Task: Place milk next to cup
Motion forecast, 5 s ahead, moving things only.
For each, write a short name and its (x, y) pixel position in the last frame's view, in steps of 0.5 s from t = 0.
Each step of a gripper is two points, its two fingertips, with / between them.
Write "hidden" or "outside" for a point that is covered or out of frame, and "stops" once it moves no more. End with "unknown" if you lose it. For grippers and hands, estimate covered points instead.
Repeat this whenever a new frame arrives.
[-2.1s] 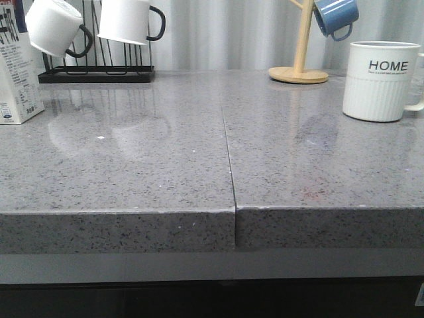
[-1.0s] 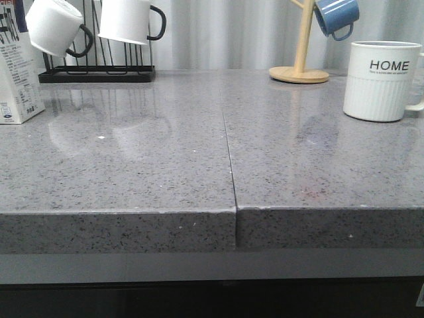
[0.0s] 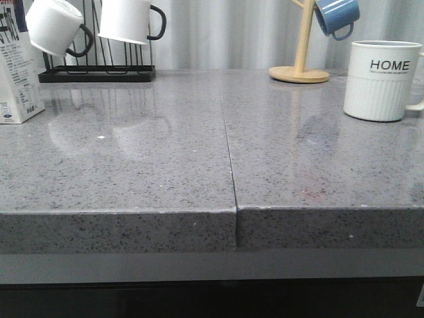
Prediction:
white HOME mug: (384, 81) (384, 81) (378, 74) (369, 61) (360, 48) (272, 44) (231, 71) (232, 83) stops
robot's right gripper: outside outside outside outside (403, 40)/(405, 40) (301, 30)/(303, 30) (265, 68)/(267, 68) (265, 81)/(267, 81) (254, 77)/(278, 78) (268, 80)/(295, 80) (308, 32)/(340, 31)

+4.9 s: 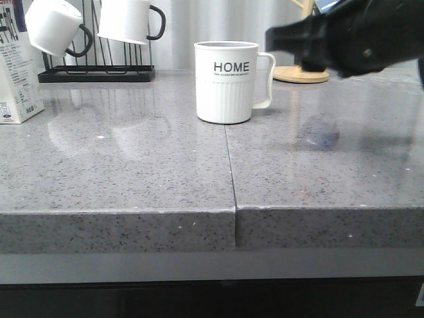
robot's right gripper: (295, 53)/(325, 53) outside outside outside outside outside stops

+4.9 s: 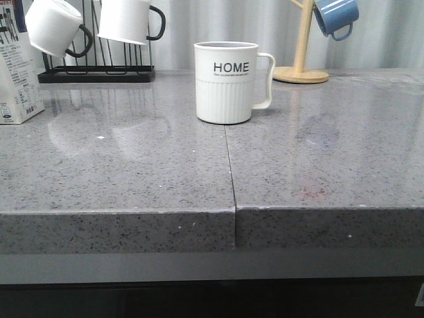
blue and white milk carton: (3, 60) (3, 60) (3, 60) (2, 59) (1, 58) (2, 48) (26, 20) (101, 20) (131, 37) (143, 50) (146, 58)
robot's left gripper: outside outside outside/(48, 75) (16, 87)/(56, 83) (23, 85)/(49, 81) (30, 73)/(56, 69) (31, 28)/(58, 22) (142, 26)/(167, 19) (175, 59)/(199, 53) (181, 71)/(206, 64) (172, 54)/(213, 45)

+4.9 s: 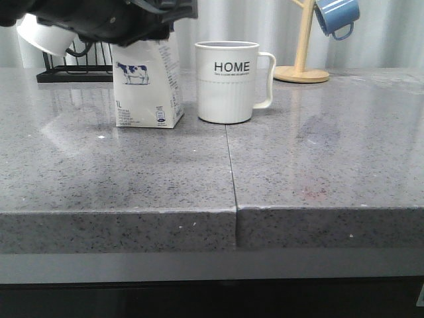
robot's left gripper: (180, 70)/(212, 63) (165, 49)/(218, 37) (172, 66)/(227, 55) (132, 38)/(193, 22) outside outside outside outside outside outside outside

